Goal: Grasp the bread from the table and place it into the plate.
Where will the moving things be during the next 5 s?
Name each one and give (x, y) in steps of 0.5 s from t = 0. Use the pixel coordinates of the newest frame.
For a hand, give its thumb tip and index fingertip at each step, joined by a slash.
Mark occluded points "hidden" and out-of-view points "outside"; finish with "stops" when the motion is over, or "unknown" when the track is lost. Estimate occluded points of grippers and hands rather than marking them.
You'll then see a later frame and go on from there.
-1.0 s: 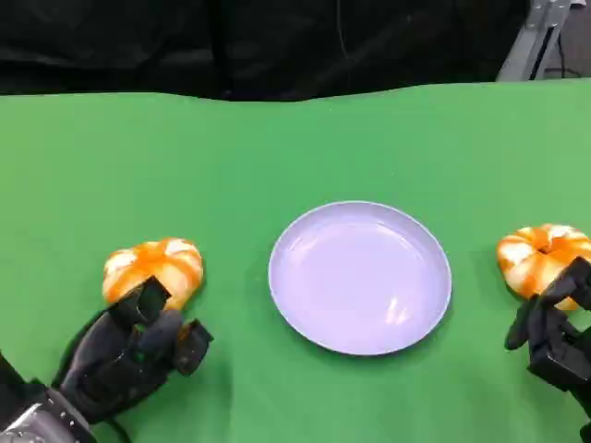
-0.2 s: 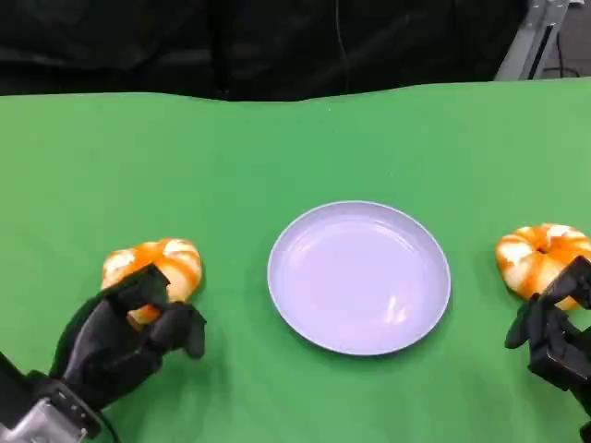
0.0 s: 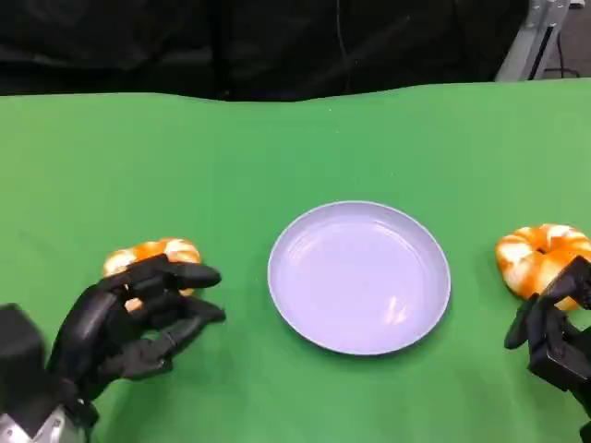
round orange-striped bread: (153, 276) (153, 276) (153, 276) (154, 276) (157, 273) (163, 269) (208, 253) (263, 233) (314, 224) (350, 237) (353, 245)
left robot hand: (211, 316)/(220, 276) (170, 322)/(174, 215) (161, 330)/(173, 244) (154, 317)/(175, 247) (158, 309)/(177, 246) (170, 300)/(177, 244) (217, 284)/(221, 227) (272, 267)/(275, 206) (322, 260)/(329, 196) (352, 275)/(368, 211) (349, 286)/(378, 221)

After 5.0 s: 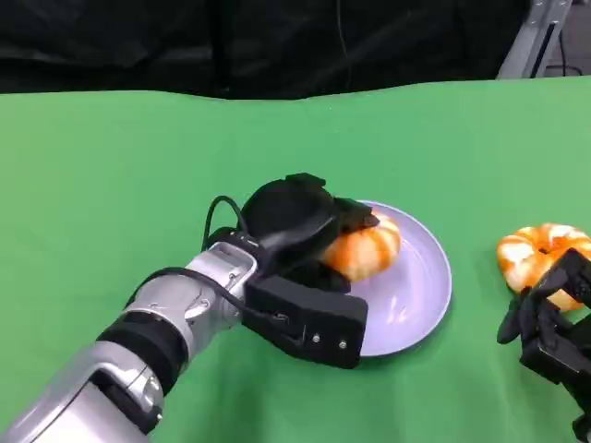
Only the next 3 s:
round orange-striped bread: (353, 245) (355, 282) stops
left robot hand: (349, 286)/(378, 221) (338, 298)/(371, 218) (363, 293)/(383, 198) (311, 268)/(334, 204) (214, 292)/(207, 260) (171, 306)/(162, 281) (145, 314)/(142, 290)

